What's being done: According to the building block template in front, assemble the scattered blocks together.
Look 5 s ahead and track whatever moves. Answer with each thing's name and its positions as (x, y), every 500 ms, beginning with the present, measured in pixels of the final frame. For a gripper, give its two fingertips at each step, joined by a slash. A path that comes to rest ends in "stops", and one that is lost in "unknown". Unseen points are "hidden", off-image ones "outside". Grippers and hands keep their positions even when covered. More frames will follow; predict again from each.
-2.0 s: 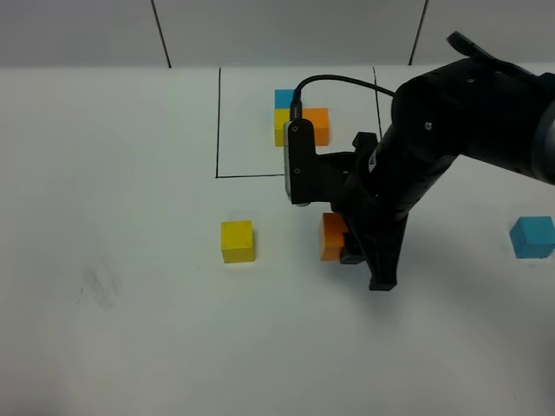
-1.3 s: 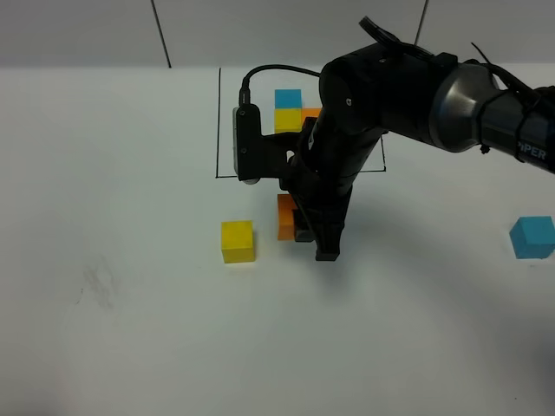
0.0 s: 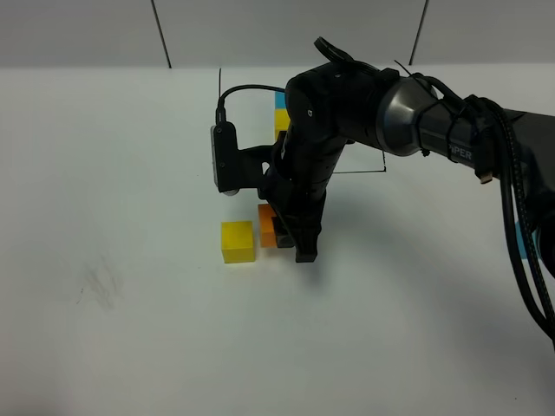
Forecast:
orange cube: (274, 225) (271, 224) (269, 224) (269, 227) (271, 237) (270, 239) (267, 236) stops
black robot gripper: (284, 244)/(282, 211) (281, 244)/(279, 211) (278, 244)/(276, 211) (278, 247)/(276, 214) (279, 256)/(277, 223) (278, 257)/(275, 224) (275, 255)/(273, 222) (277, 259)/(274, 219) (280, 265)/(276, 214) (283, 268)/(278, 206) (296, 215)/(292, 158)

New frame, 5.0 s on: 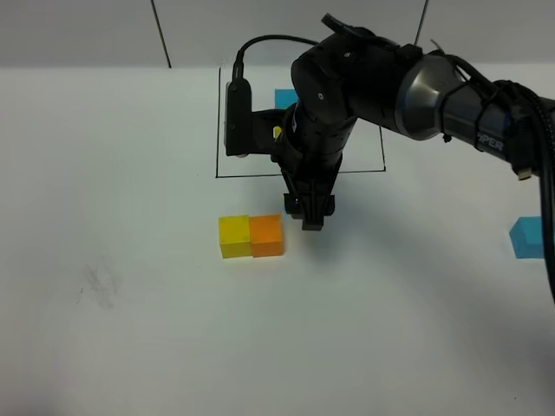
black robot gripper: (296, 215)/(292, 158) (322, 167)/(320, 144) (386, 147)/(385, 132) (476, 173)/(480, 159) (524, 216)/(533, 203) (531, 217)/(547, 214) (503, 221)/(553, 217) (516, 225)/(553, 221) (507, 241)/(553, 235) (506, 251)/(553, 244) (514, 252)/(553, 245)

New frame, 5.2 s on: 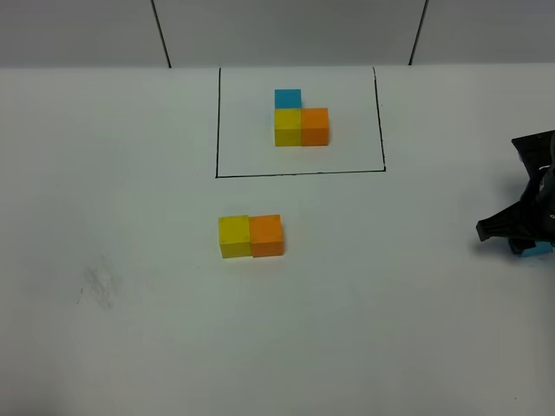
blue cube: (534, 236) hidden hidden hidden hidden hidden hidden hidden (242, 185) (252, 177) (248, 179)
black robot gripper: (518, 251)/(553, 244) (476, 209)/(515, 201) (435, 167)/(475, 157) (385, 139)/(427, 129) (305, 170)/(344, 162) (225, 202)/(262, 195) (216, 204)/(253, 198) (221, 206)/(257, 202) (224, 198)/(261, 199) (233, 190)/(271, 191) (228, 191)/(267, 191)

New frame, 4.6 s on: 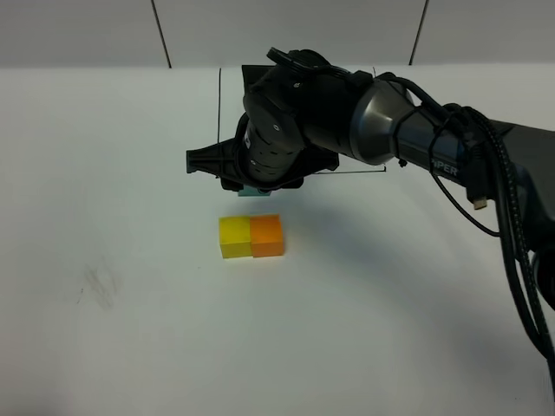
orange cube: (266, 236) (266, 236) (266, 236) (266, 236) (267, 236) (267, 237) (267, 240) (268, 242) (268, 245) (269, 250) (270, 252)
yellow cube: (235, 237) (235, 237) (235, 237) (235, 237) (235, 238) (235, 240) (235, 243) (236, 247) (236, 250) (238, 256) (238, 259)
blue cube: (254, 176) (246, 179) (239, 183) (234, 191) (236, 202) (235, 205) (234, 209) (233, 214) (232, 218) (231, 224) (230, 228)
black robot gripper: (234, 188)/(273, 189) (227, 192)/(265, 192) (219, 196)/(258, 195) (215, 204)/(253, 201) (217, 214)/(256, 211) (216, 217)/(255, 214) (215, 222)/(254, 217) (214, 227)/(253, 221) (213, 232)/(251, 225) (212, 239)/(250, 231) (212, 244)/(250, 234)

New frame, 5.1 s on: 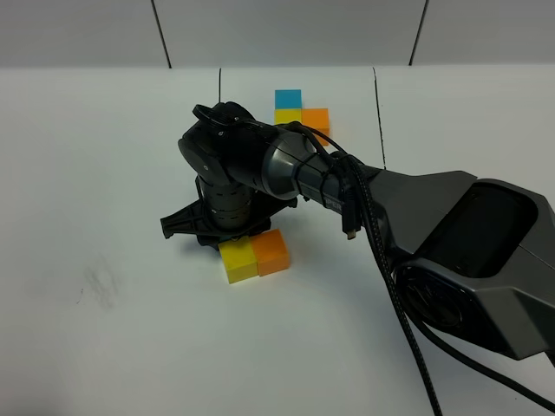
black robot gripper: (212, 244)/(250, 234) (211, 244)/(250, 234) (199, 236)/(251, 220) (184, 225)/(252, 202) (169, 214)/(253, 184) (192, 204)/(230, 190) (215, 179)/(232, 172) (239, 142)/(253, 135) (262, 105)/(274, 99) (342, 147)/(354, 142) (443, 246)/(456, 239)

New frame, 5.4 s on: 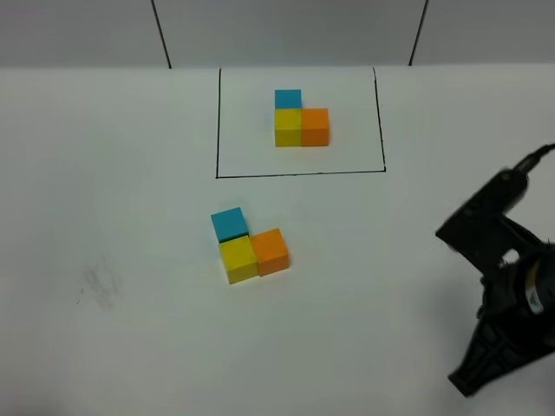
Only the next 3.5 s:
black robot gripper: (513, 356)/(526, 346) (553, 403)/(553, 392) outside outside outside outside outside outside

